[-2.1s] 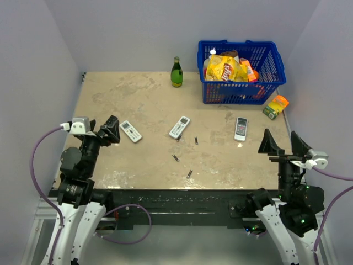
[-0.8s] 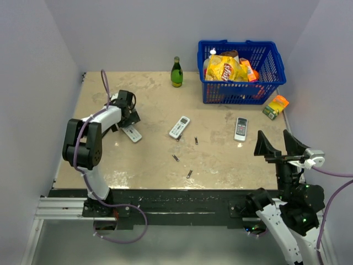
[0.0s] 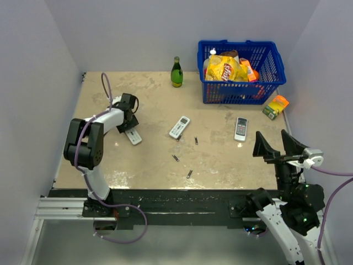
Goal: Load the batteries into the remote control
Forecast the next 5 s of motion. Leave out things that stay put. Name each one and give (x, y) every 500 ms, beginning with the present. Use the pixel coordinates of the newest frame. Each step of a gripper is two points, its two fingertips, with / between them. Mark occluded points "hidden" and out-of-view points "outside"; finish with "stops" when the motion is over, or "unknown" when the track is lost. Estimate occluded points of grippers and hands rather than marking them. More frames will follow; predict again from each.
white remote control with grey back: (131, 133) (134, 126) (142, 123) (152, 127) (157, 130) (159, 132) (162, 132) (176, 128) (172, 135) stops
grey battery cover: hidden hidden hidden hidden (156, 120) (159, 122) (162, 122) (173, 122) (166, 131) (167, 129) hidden
robot's left gripper: (123, 130)/(132, 126) (126, 118)/(135, 113) (139, 110)/(147, 111) (153, 113)/(156, 118) (159, 116)/(160, 122) (160, 117)/(161, 124) (160, 115)/(164, 127) (150, 101)/(163, 109) (160, 122)/(172, 127) (167, 134)/(172, 137) (171, 132)/(174, 133)
robot's right gripper: (257, 130)/(281, 128) (229, 124)/(250, 116) (193, 135)/(204, 127) (175, 142)/(181, 132) (162, 149)/(165, 137) (155, 150)/(156, 139) (158, 148)/(161, 139) (177, 140)/(183, 130) (178, 143)/(183, 133) stops

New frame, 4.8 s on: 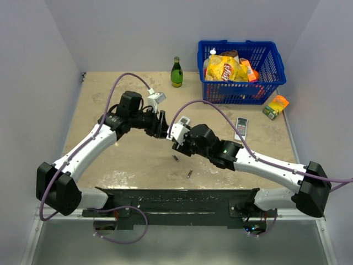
white remote control with grey back: (172, 136) (170, 137) (156, 124) (155, 121) (158, 121) (160, 122) (169, 120) (173, 116) (171, 117) (169, 117) (166, 116)
grey battery cover: hidden hidden (165, 122) (163, 118) (165, 118) (166, 119) (175, 115) (178, 109) (172, 110) (170, 110) (168, 109)
robot's left gripper: (168, 133)/(174, 136) (169, 132)/(172, 134) (152, 123)/(155, 125) (152, 121)/(155, 123) (153, 122)/(156, 125) (155, 123)/(158, 126) (156, 123)/(166, 135) (162, 121)/(172, 136) (164, 116)/(172, 128) (165, 121)/(172, 130) (168, 125)/(171, 129)
robot's right gripper: (180, 144)/(184, 134) (176, 146)/(184, 132) (167, 134)/(182, 127) (160, 121)/(168, 131) (160, 115)/(163, 127) (160, 116)/(161, 124) (171, 114)/(175, 118) (168, 113)/(178, 109) (164, 115)/(174, 110) stops

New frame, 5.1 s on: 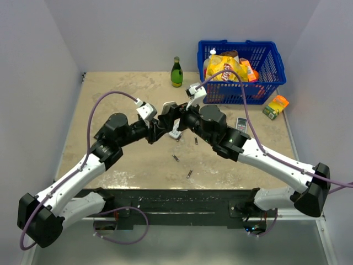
white remote control with grey back: (166, 116) (152, 111) (152, 111) (154, 111) (154, 112) (154, 112) (154, 112) (154, 112) (154, 112) (158, 116) (163, 121)
grey battery cover: (168, 109) (154, 105) (154, 105) (155, 106) (156, 106) (156, 106) (156, 106) (156, 107) (156, 107) (160, 111) (166, 116)
robot's left gripper: (166, 124)/(169, 128) (153, 118)/(157, 121) (153, 118)/(157, 121) (155, 119)/(159, 121) (155, 119)/(159, 121) (155, 119)/(159, 122) (155, 119)/(159, 122) (156, 119)/(160, 122) (155, 119)/(159, 122) (154, 121)/(158, 124) (161, 129)/(165, 132)
robot's right gripper: (159, 116)/(175, 109) (170, 107)/(184, 107) (160, 105)/(170, 108) (159, 101)/(168, 105) (161, 103)/(167, 106) (160, 103)/(166, 107) (160, 103)/(166, 106) (160, 102)/(166, 105) (160, 102)/(165, 106) (161, 111)/(165, 114) (173, 120)/(186, 112)

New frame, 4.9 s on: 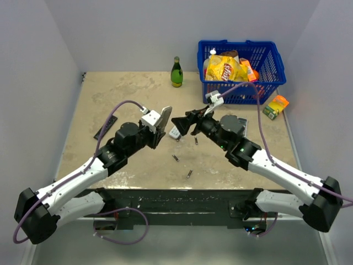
white remote control with grey back: (163, 121) (162, 124) (163, 125) (164, 126) (164, 126) (164, 126) (164, 126) (162, 127) (160, 128) stops
grey battery cover: (166, 115) (164, 118) (165, 120) (166, 121) (166, 121) (166, 121) (166, 120) (164, 121) (161, 123) stops
robot's left gripper: (161, 129)/(165, 132) (159, 133)/(163, 136) (160, 135)/(164, 138) (162, 136)/(165, 139) (162, 136)/(165, 140) (162, 136)/(165, 139) (162, 136)/(165, 139) (163, 135)/(165, 139) (159, 138)/(162, 140) (156, 141)/(159, 143) (155, 141)/(159, 143)
robot's right gripper: (172, 119)/(185, 113) (175, 141)/(183, 118) (165, 144)/(169, 122) (164, 138)/(169, 117) (164, 137)/(169, 118) (164, 137)/(169, 118) (164, 136)/(169, 117) (163, 135)/(169, 116) (161, 135)/(164, 119) (160, 136)/(162, 123) (158, 135)/(158, 131)

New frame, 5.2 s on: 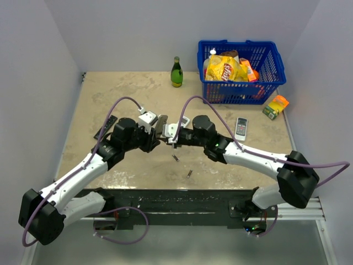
grey battery cover: (162, 124) (161, 122) (163, 122) (163, 122) (163, 122) (163, 125) (163, 127) (166, 128) (168, 129) (172, 129) (172, 130)
robot's left gripper: (156, 139)/(159, 142) (155, 137)/(158, 140) (158, 137)/(161, 140) (158, 137)/(162, 140) (158, 137)/(162, 140) (157, 138)/(160, 141) (156, 139)/(159, 142) (157, 140)/(160, 142) (157, 140)/(161, 143) (163, 140)/(166, 143) (164, 141)/(167, 144)
robot's right gripper: (157, 138)/(157, 134) (163, 134)/(166, 122) (164, 136)/(168, 121) (164, 133)/(168, 118) (162, 132)/(165, 119) (165, 125)/(165, 122) (166, 124)/(166, 124) (171, 121)/(171, 121) (175, 124)/(181, 110) (176, 135)/(177, 122) (175, 132)/(174, 124)

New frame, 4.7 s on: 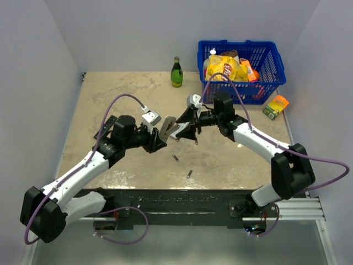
white remote control with grey back: (166, 130) (165, 129) (158, 126) (150, 122) (147, 120) (147, 120) (146, 119) (141, 120) (136, 123) (141, 124) (144, 125)
grey battery cover: (173, 130) (172, 130) (177, 126) (185, 134) (190, 148) (191, 153) stops
robot's left gripper: (163, 141)/(166, 143) (163, 141)/(166, 144) (159, 138)/(162, 141) (145, 130)/(150, 132) (145, 130)/(149, 132) (146, 131)/(150, 132) (145, 130)/(150, 132) (138, 128)/(143, 130) (140, 129)/(145, 132) (145, 131)/(149, 134) (147, 132)/(151, 135)
robot's right gripper: (176, 135)/(176, 123) (174, 131)/(174, 129) (179, 127)/(179, 126) (188, 131)/(189, 131) (195, 155)/(195, 155) (191, 151)/(198, 151) (200, 140)/(215, 137) (184, 148)/(198, 140) (170, 154)/(180, 147) (172, 154)/(176, 152) (173, 155)/(175, 154)

